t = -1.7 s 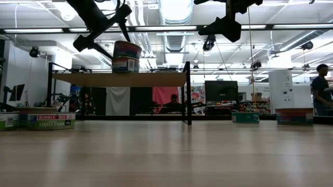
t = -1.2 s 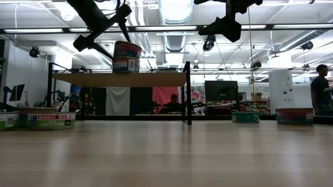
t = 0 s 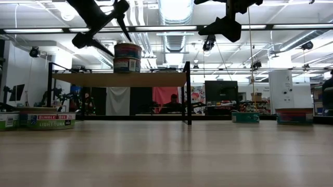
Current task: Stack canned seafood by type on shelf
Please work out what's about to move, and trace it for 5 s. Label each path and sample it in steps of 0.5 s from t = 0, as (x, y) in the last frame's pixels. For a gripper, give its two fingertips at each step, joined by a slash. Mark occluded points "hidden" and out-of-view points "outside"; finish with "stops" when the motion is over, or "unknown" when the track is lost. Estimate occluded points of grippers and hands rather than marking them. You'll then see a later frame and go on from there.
green Bumble Bee tuna can: (51, 121) (51, 121) (51, 121) (51, 121) (51, 121) (51, 121) (51, 121) (59, 122) (68, 123) (78, 125) (78, 125)
robot's left gripper: (115, 55)/(130, 41) (108, 35)/(123, 21) (118, 12)/outside (114, 7)/outside (74, 18)/(74, 17) (57, 71)/(57, 71) (36, 103)/(36, 103) (41, 114)/(41, 114) (78, 114)/(78, 114) (90, 87)/(90, 87) (87, 66)/(87, 66)
robot's right gripper: (195, 6)/(199, 33) (196, 7)/(199, 34) (226, 46)/(232, 59) (307, 66)/(307, 66) outside outside outside outside outside outside (323, 55)/(323, 55)

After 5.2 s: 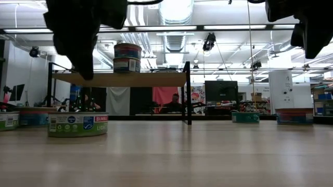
green Bumble Bee tuna can: (78, 125) (78, 125) (80, 125) (88, 127) stops
robot's left gripper: (88, 78)/(88, 78) (91, 105)/(91, 105) (97, 112)/(97, 112) (106, 97)/(106, 97) (81, 65)/(81, 65) (67, 60)/(67, 60) (45, 57)/(45, 57) (37, 78)/(37, 78) (27, 113)/(27, 113) (51, 123)/(51, 123) (35, 111)/(35, 111)
robot's right gripper: (314, 56)/(314, 56) (304, 58)/(304, 58) (304, 58)/(304, 58) (304, 57)/(304, 57) (264, 40)/(264, 40) (192, 34)/(192, 34) (148, 70)/(148, 70) (143, 102)/(143, 102) (131, 116)/(131, 116) (124, 116)/(124, 116) (155, 119)/(155, 119)

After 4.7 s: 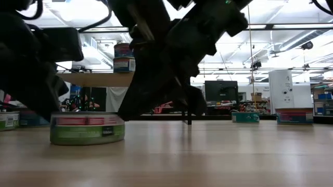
green Bumble Bee tuna can: (87, 128) (88, 128) (90, 128) (94, 128) (94, 129) (94, 129) (93, 129) (90, 128) (88, 127) (86, 124) (85, 122)
robot's left gripper: (59, 125)/(59, 125) (43, 81)/(43, 81) (57, 104)/(57, 104) (58, 113)/(58, 113) (56, 116)/(56, 116) (69, 116)/(69, 116) (62, 130)/(62, 130) (59, 128)/(59, 128) (57, 129)/(57, 129) (53, 129)/(53, 129) (52, 129)/(52, 129)
robot's right gripper: (123, 117)/(123, 117) (158, 106)/(158, 106) (134, 92)/(137, 95) (128, 94)/(151, 113) (116, 106)/(145, 132) (115, 106)/(147, 134) (113, 103)/(146, 134) (112, 102)/(146, 134) (109, 98)/(142, 131) (103, 91)/(136, 126) (103, 91)/(136, 126)

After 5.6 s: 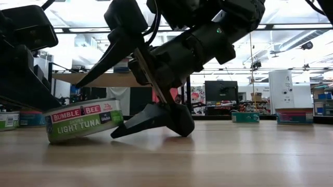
green Bumble Bee tuna can: (84, 121) (84, 117) (97, 99) (135, 41) (165, 41) (175, 45) (172, 53) (170, 61) stops
robot's left gripper: (53, 128)/(53, 128) (55, 127)/(55, 127) (54, 101)/(54, 101) (74, 51)/(74, 51) (109, 12)/(109, 12) (113, 1)/(113, 1) (114, 2)/(114, 2) (113, 3)/(113, 3) stops
robot's right gripper: (78, 91)/(111, 136) (85, 99)/(107, 130) (109, 102)/(120, 116) (146, 16)/(153, 31) (177, 28)/(180, 35) (175, 41)/(178, 48) (167, 48)/(170, 54) (169, 57)/(172, 63) (169, 57)/(175, 66) (168, 55)/(175, 65) (167, 53)/(176, 67)

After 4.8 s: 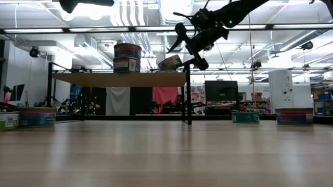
robot's left gripper: (113, 5)/(113, 5) (113, 5)/(113, 5) (113, 5)/(113, 5) (113, 5)/(113, 5) (113, 5)/(113, 5) (113, 5)/(113, 5) (113, 5)/(113, 5) (106, 13)/(106, 13) (37, 76)/(37, 76) (6, 96)/(6, 96) (21, 105)/(21, 105)
robot's right gripper: (167, 54)/(176, 66) (166, 51)/(175, 66) (165, 52)/(174, 67) (164, 51)/(174, 66) (164, 53)/(175, 68) (165, 55)/(176, 69) (167, 48)/(176, 59) (183, 24)/(189, 34) (188, 21)/(193, 28) (187, 25)/(191, 30) (188, 27)/(191, 32)

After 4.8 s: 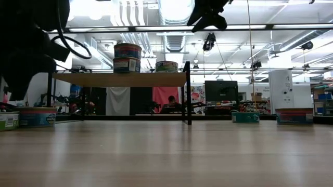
blue Wild Planet can: (36, 117) (37, 117) (37, 117) (37, 117) (37, 117) (45, 117) (63, 118) (83, 120) (87, 120) stops
robot's left gripper: (18, 99)/(18, 99) (14, 114)/(14, 114) (40, 117)/(40, 117) (23, 103)/(23, 103) (27, 107)/(27, 107) (34, 110)/(34, 110) (57, 110)/(57, 110) (75, 106)/(75, 106) (86, 83)/(86, 83) (72, 46)/(72, 46) (66, 67)/(66, 67)
robot's right gripper: (188, 27)/(191, 32) (188, 27)/(192, 32) (189, 28)/(192, 32) (189, 27)/(192, 31) (189, 27)/(191, 30) (189, 27)/(191, 30) (190, 28)/(193, 32) (216, 31)/(218, 34) (226, 2)/(229, 10) (202, 23)/(204, 28) (201, 61)/(205, 67)

